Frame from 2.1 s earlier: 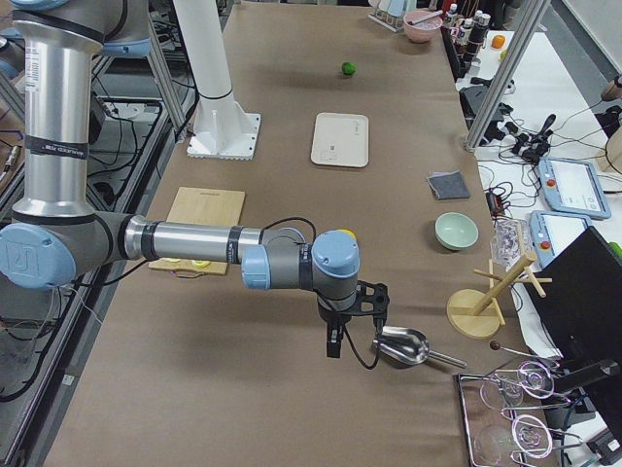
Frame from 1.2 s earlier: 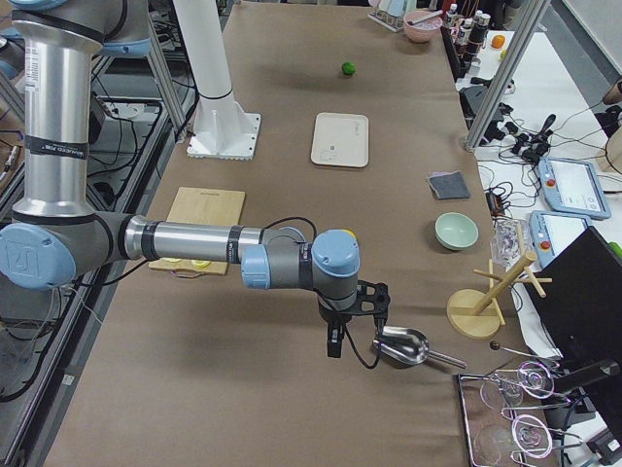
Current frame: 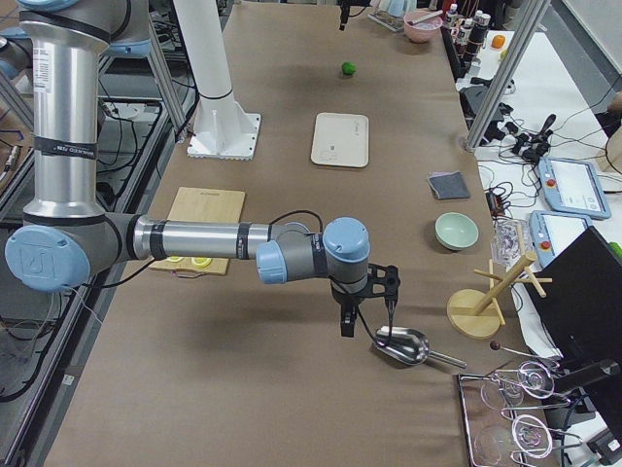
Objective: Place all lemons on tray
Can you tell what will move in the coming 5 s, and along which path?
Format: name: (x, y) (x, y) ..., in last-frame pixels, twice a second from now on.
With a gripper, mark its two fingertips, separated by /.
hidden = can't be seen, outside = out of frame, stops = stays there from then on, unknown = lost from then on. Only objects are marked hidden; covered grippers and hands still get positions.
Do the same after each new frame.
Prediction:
yellow lemon: hidden hidden (342, 239) (342, 239) (342, 239) (342, 239) (350, 211) (359, 180) (356, 158) (343, 146) (344, 148)
green lemon: (348, 68) (348, 68) (348, 68) (348, 68) (348, 68) (348, 68) (348, 59) (348, 48) (351, 39) (356, 35) (350, 46)
robot's left gripper: (343, 21)/(342, 31) (341, 37)/(341, 47) (344, 49)/(345, 60) (344, 56)/(346, 67) (348, 63)/(350, 72) (349, 68)/(350, 74) (348, 65)/(349, 71) (348, 51)/(349, 56) (354, 34)/(355, 41) (358, 34)/(360, 40) (352, 45)/(354, 52)
robot's right gripper: (351, 299)/(349, 333) (362, 249)/(360, 277) (355, 226)/(357, 252) (347, 223)/(350, 247) (341, 226)/(344, 250) (337, 233)/(340, 252) (347, 220)/(349, 236) (360, 178)/(361, 193) (353, 147)/(354, 160) (341, 142)/(342, 155) (342, 141)/(342, 156)

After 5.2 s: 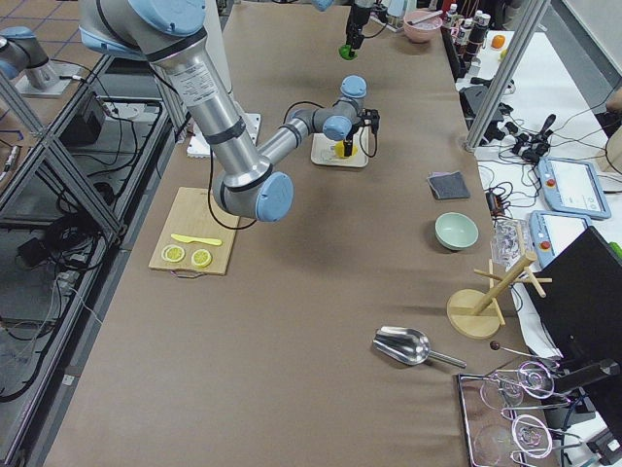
green lemon: (347, 52) (338, 73) (334, 92) (338, 107) (341, 119) stops
robot's left gripper: (349, 51)/(351, 58) (338, 69)/(342, 76) (335, 92)/(339, 100) (342, 109)/(346, 117) (342, 117)/(346, 125) (346, 105)/(353, 118) (359, 69)/(362, 80) (362, 39)/(363, 50) (355, 17)/(355, 26) outside/(341, 6) outside/(328, 0)
robot's right gripper: (346, 138)/(346, 157) (369, 155)/(368, 176) (381, 216)/(382, 239) (377, 263)/(380, 291) (370, 286)/(368, 317) (365, 292)/(359, 324) (359, 296)/(351, 328) stops

